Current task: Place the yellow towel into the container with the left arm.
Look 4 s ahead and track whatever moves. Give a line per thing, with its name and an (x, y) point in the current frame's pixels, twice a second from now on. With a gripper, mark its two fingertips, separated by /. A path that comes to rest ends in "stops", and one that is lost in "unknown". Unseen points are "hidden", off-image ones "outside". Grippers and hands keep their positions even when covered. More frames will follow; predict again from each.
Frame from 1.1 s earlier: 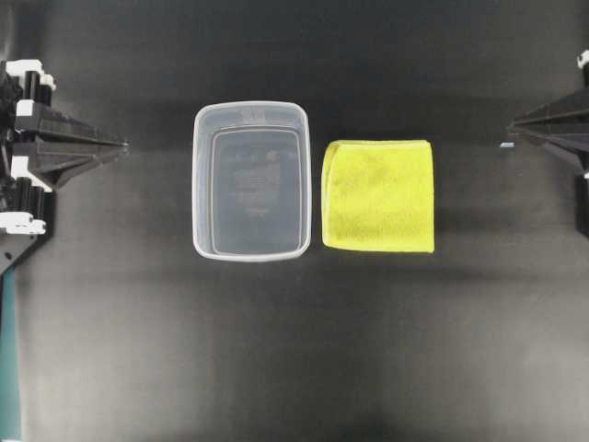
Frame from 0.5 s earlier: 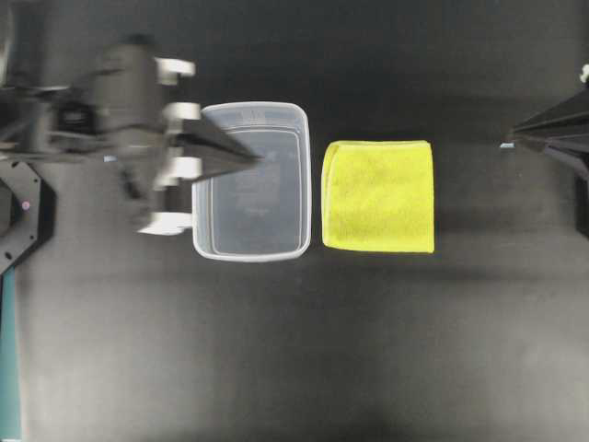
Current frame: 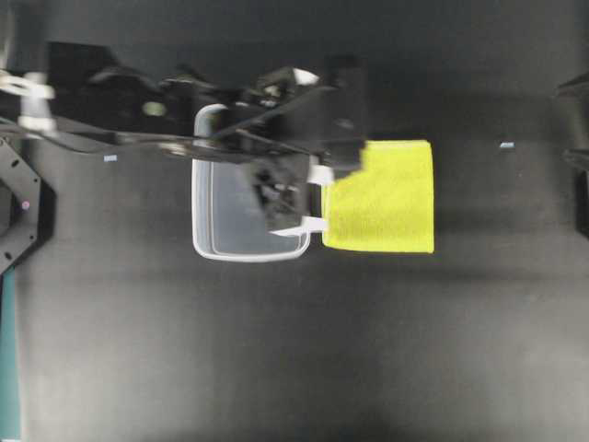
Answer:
yellow towel: (378, 196) (378, 196) (378, 197) (387, 193) (371, 175) (303, 163) (261, 168) (258, 175) (257, 178)
left gripper: (357, 126)/(351, 175) (382, 137)/(376, 196) (368, 150)/(362, 207) (369, 168)/(367, 200) (349, 167)/(349, 173) (278, 153)/(277, 159) (236, 160)/(235, 165) (237, 149)/(230, 185) (248, 117)/(239, 177)

